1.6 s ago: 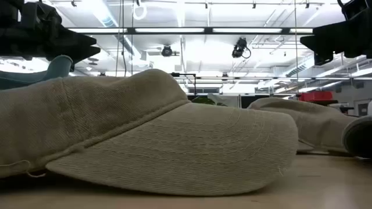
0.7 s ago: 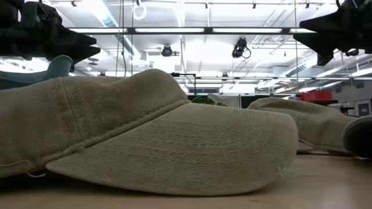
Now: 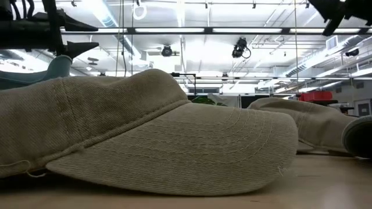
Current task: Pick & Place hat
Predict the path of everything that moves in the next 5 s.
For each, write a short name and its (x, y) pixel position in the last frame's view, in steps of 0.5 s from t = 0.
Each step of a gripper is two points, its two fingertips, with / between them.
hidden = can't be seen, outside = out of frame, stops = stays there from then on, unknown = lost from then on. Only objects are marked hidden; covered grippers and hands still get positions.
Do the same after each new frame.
robot's left gripper: (101, 48)/(101, 35) (104, 4)/outside outside outside stops
robot's right gripper: outside outside (292, 16)/(297, 25) (317, 78)/(328, 83) (294, 70)/(301, 74) (290, 79)/(295, 80) (292, 89)/(297, 89) (295, 104)/(312, 104) (280, 116)/(293, 118) (276, 103)/(277, 103) (254, 33)/(254, 33)

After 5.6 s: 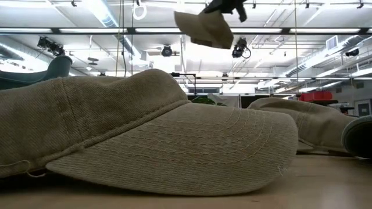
beige baseball cap: (205, 29) (187, 21) (186, 15) (187, 21) (164, 37) (128, 50) (103, 60) (90, 74) (92, 87) (93, 98) (93, 98)
robot's left gripper: outside (150, 14)/(156, 3) (158, 13)/outside (168, 11)/(168, 10) (144, 15)/(144, 14) (112, 35)/(113, 35) (91, 45)/(92, 45) (87, 64)/(88, 64) (83, 75)/(89, 75) (80, 50)/(89, 51) (101, 27)/(102, 27)
robot's right gripper: (206, 11)/(206, 11) (187, 3)/(187, 3) outside outside/(187, 2) (196, 24)/(202, 32) (198, 27)/(205, 36) (200, 30)/(206, 38) (200, 30)/(206, 38) (200, 30)/(207, 39) (200, 28)/(205, 38) (200, 15)/(204, 26)

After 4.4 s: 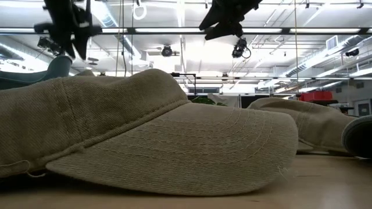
beige baseball cap: (294, 126) (294, 126) (294, 126) (294, 126) (293, 127) (284, 129) (278, 119) (273, 108) (248, 67) (240, 31) (239, 15)
robot's left gripper: (78, 60)/(87, 62) (97, 27)/(98, 27) (122, 21)/(122, 21) (126, 27)/(130, 22) (126, 24)/(130, 18) (126, 23)/(130, 17) (126, 23)/(131, 17) (126, 23)/(131, 16) (149, 33)/(155, 25) (183, 22)/(188, 12) (185, 24)/(190, 15)
robot's right gripper: (200, 29)/(206, 38) (199, 21)/(204, 31) (232, 28)/(232, 29) (262, 65)/(271, 74) (267, 115)/(283, 117) (249, 140)/(264, 144) (259, 141)/(260, 142) (254, 92)/(254, 92) (236, 43)/(236, 43) (241, 10)/(241, 10) outside

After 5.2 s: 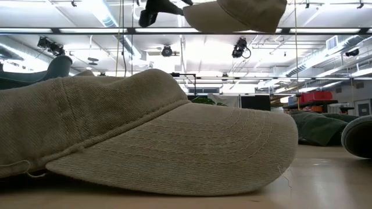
beige baseball cap: (238, 10) (224, 20) (169, 33) (118, 48) (94, 64) (99, 77) (102, 86) (95, 81) (95, 82) (93, 85) (87, 93)
robot's left gripper: (188, 21)/(192, 12) outside (164, 18)/(164, 17) (107, 31)/(108, 30) (92, 48)/(93, 48) (113, 61)/(114, 61) (110, 76)/(114, 76) (97, 56)/(104, 56) (118, 48)/(118, 47) (107, 68)/(107, 68) (92, 84)/(92, 84)
robot's right gripper: outside outside (239, 5)/(243, 19) (239, 7)/(243, 22) (234, 18)/(239, 32) stops

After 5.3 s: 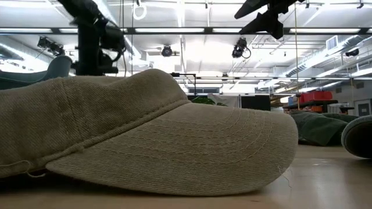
beige baseball cap: (137, 134) (137, 134) (137, 134) (137, 134) (137, 134) (137, 134) (137, 134) (154, 125) (153, 87) (123, 29) (130, 3)
robot's left gripper: (91, 97)/(91, 97) (108, 83)/(108, 83) (122, 37)/(123, 35) (131, 22)/(137, 11) (153, 32)/(165, 17) (169, 69)/(189, 53) (144, 99)/(167, 85) (163, 125)/(183, 113) (199, 55)/(199, 54) (152, 6)/(153, 6) outside
robot's right gripper: (235, 19)/(239, 34) (234, 17)/(239, 33) (236, 11)/(239, 29) (237, 15)/(237, 35) (236, 16)/(235, 36) (237, 17)/(236, 37) (238, 18)/(236, 37) (238, 19)/(237, 38) (238, 19)/(237, 38) (241, 26)/(241, 42) (238, 24)/(239, 38)

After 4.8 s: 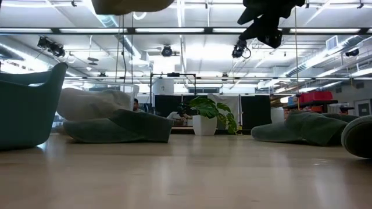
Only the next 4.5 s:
beige baseball cap: (100, 111) (100, 111) (100, 111) (100, 111) (100, 111) (100, 111) (100, 111) (100, 111) (97, 115) (95, 118)
beige baseball cap: (88, 107) (88, 107) (88, 107) (88, 107) (88, 107) (88, 107) (88, 107) (88, 107) (86, 111) (83, 115)
beige baseball cap: (133, 0) (126, 8) (117, 30) (110, 57) (107, 67) (98, 86) (96, 98) (96, 95) (91, 102) (86, 109)
robot's left gripper: outside outside (111, 26)/(111, 26) (122, 58)/(122, 58) (120, 66)/(120, 66) (104, 74)/(104, 74) (98, 88)/(103, 87) (109, 74)/(117, 70) (116, 77)/(116, 77) (96, 117)/(96, 117)
robot's right gripper: (238, 24)/(240, 39) (233, 17)/(235, 35) (226, 17)/(229, 35) (223, 24)/(228, 40) stops

